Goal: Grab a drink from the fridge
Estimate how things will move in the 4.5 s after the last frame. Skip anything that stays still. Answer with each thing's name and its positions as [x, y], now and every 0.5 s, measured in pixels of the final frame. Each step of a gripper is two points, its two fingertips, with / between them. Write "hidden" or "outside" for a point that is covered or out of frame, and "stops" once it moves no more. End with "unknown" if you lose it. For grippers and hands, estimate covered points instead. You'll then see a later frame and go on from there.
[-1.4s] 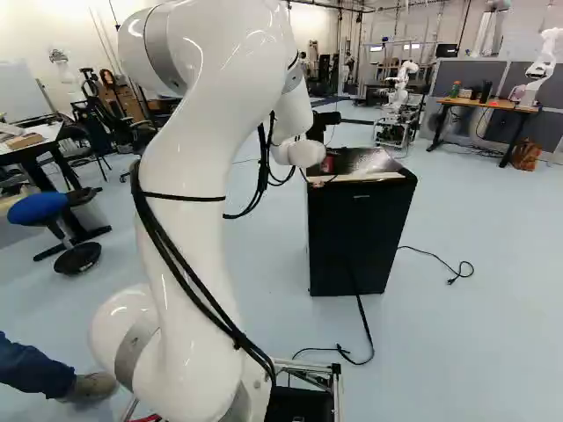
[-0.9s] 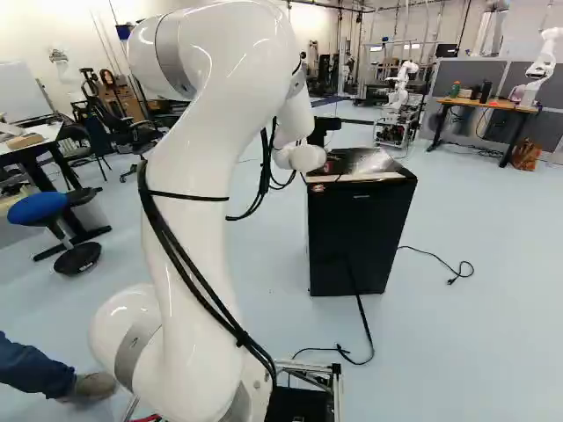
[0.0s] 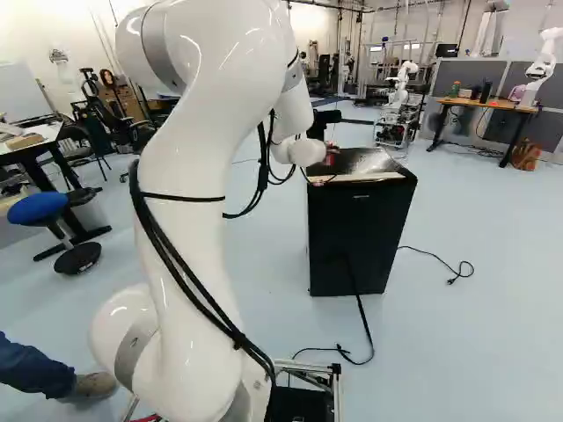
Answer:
red soda can: [328, 155] [328, 149] [325, 150] [316, 154] [305, 159] [287, 170] [272, 184] [262, 197] [259, 205] [258, 207]
robot's right gripper: [324, 149]/[336, 149] [324, 144]/[336, 143] [321, 144]/[333, 144] [313, 147]/[326, 146] [301, 152]/[313, 152] [284, 163]/[297, 163] [270, 177]/[284, 178] [262, 190]/[276, 190] [257, 197]/[272, 197] [257, 198]/[271, 198]

